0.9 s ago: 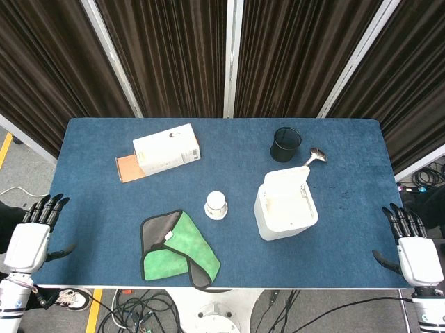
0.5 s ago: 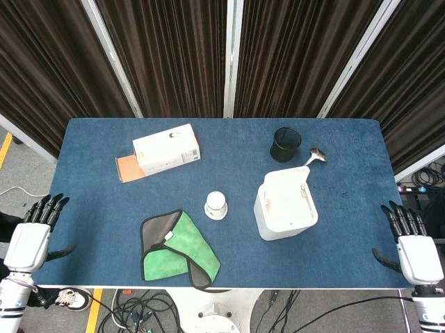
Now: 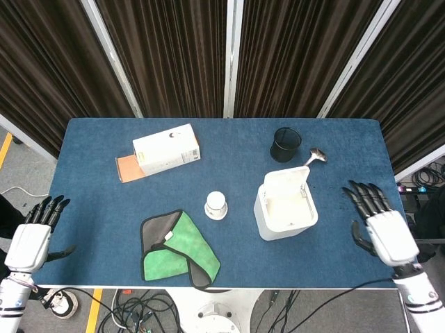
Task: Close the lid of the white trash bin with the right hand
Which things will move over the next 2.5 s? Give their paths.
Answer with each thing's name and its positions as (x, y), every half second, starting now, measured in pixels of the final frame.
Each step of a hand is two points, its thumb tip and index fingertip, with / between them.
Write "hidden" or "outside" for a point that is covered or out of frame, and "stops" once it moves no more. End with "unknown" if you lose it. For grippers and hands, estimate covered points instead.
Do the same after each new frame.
right hand: (355, 221)/(343, 188) (309, 194)/(291, 163) (294, 191)/(271, 162) (298, 204)/(273, 175) (306, 224)/(280, 195) (308, 233)/(283, 204)

